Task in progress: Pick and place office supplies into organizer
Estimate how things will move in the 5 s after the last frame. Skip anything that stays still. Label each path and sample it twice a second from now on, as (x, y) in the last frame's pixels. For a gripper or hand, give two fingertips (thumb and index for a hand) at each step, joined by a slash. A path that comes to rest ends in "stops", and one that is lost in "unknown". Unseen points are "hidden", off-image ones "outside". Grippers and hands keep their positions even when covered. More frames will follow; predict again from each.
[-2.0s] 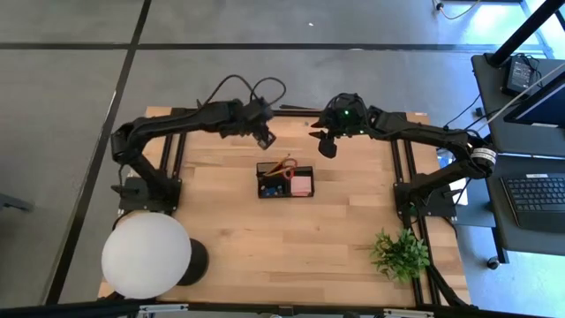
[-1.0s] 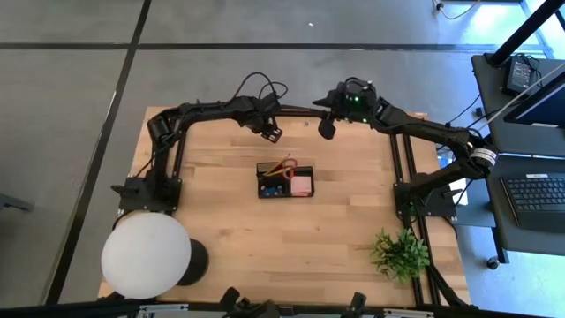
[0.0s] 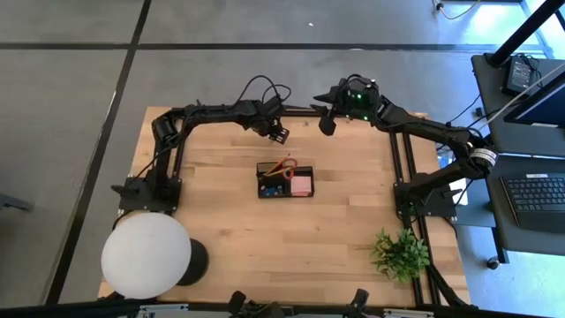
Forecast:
robot's left gripper: (269, 131)/(275, 134) (268, 138)/(275, 141) (268, 142)/(275, 145) (268, 143)/(273, 145) (268, 142)/(271, 144) (268, 131)/(271, 133) (277, 136)/(279, 139) (283, 170)/(284, 174) (277, 188)/(278, 191) (276, 180)/(277, 184) (275, 180)/(276, 184)
robot's right gripper: (311, 105)/(314, 98) (311, 105)/(314, 98) (311, 105)/(314, 98) (311, 105)/(314, 98) (311, 105)/(314, 98) (311, 106)/(314, 99) (311, 107)/(314, 100) (313, 113)/(316, 106) stops

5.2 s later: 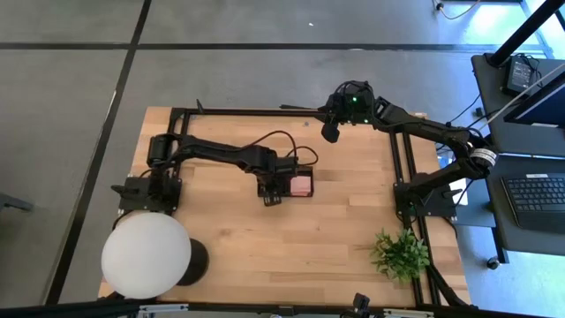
hand on the right: outside outside outside outside (364, 307)/(368, 293) (346, 285)/(349, 271) (344, 287)/(346, 272) (345, 291)/(349, 276) (343, 284)/(347, 270) (341, 278)/(347, 266) (340, 276)/(345, 264)
robot's left gripper: (273, 182)/(274, 186) (271, 182)/(272, 187) (271, 181)/(272, 187) (276, 138)/(278, 145) (267, 117)/(270, 123) (259, 118)/(262, 123) (260, 112)/(263, 118) stops
robot's right gripper: (315, 117)/(318, 110) (315, 116)/(318, 110) (315, 117)/(318, 111) (321, 116)/(322, 108) (322, 109)/(321, 100) (310, 102)/(309, 94) (305, 109)/(305, 99) (305, 111)/(305, 98) (305, 112)/(304, 100) (309, 122)/(305, 111) (308, 123)/(303, 112)

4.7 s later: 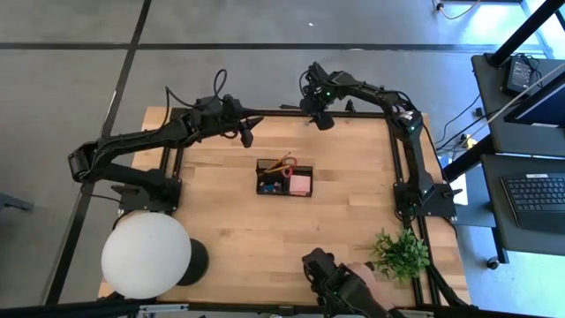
robot's right gripper: (309, 123)/(304, 112) (308, 125)/(302, 114) (308, 132)/(303, 122) (311, 131)/(306, 121) (310, 130)/(306, 120) (309, 130)/(305, 120) (309, 130)/(306, 122) (308, 128)/(306, 122) (308, 126)/(307, 123) (308, 123)/(308, 121) (293, 121)/(293, 118)

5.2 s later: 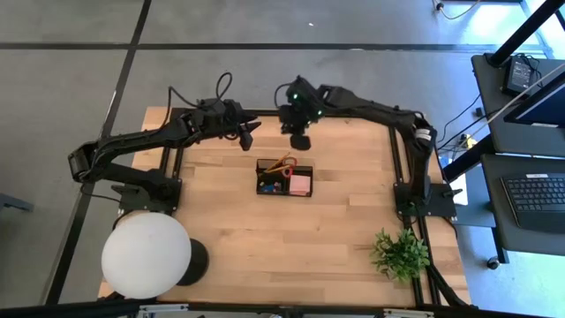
robot's left gripper: (257, 118)/(261, 123) (253, 118)/(256, 123) (251, 117)/(255, 122) (251, 118)/(255, 123) (251, 119)/(255, 124) (251, 118)/(255, 124) (251, 119)/(255, 124) (249, 121)/(253, 126) (249, 120)/(253, 126) (249, 120)/(253, 126) (246, 117)/(251, 122)
robot's right gripper: (283, 133)/(282, 130) (270, 162)/(269, 158) (268, 176)/(268, 172) (270, 182)/(271, 179) (270, 182)/(271, 179) (270, 184)/(271, 179) (268, 177)/(270, 171) (298, 142)/(299, 135) (334, 111)/(335, 101) (350, 121)/(345, 108) (350, 127)/(345, 115)

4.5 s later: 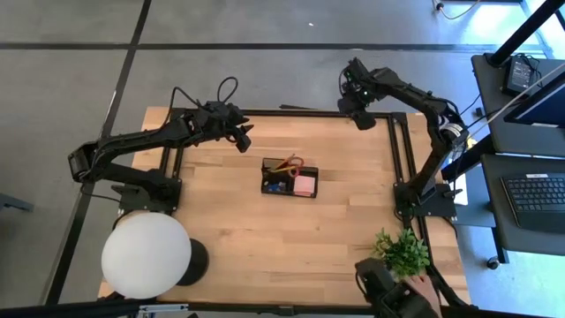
robot's right gripper: (350, 121)/(345, 108) (350, 127)/(345, 115) (347, 125)/(344, 113) (347, 125)/(345, 113) (348, 127)/(347, 115) (346, 130)/(345, 118) (347, 130)/(347, 119) stops

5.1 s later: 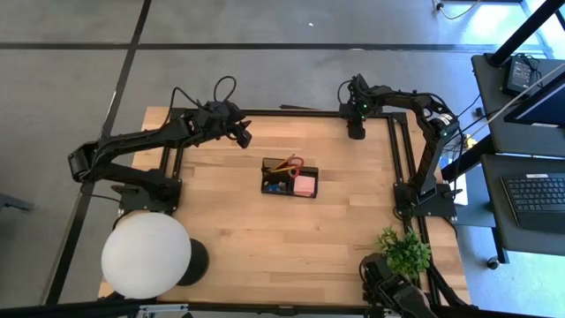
robot's right gripper: (347, 128)/(347, 123) (347, 128)/(347, 126) (340, 136)/(340, 134) (332, 152)/(332, 151) (327, 172)/(328, 170) (325, 177)/(326, 175) (327, 173)/(328, 172) (328, 172)/(329, 170) (327, 173)/(328, 170) (328, 164)/(329, 161) (326, 164)/(327, 160)

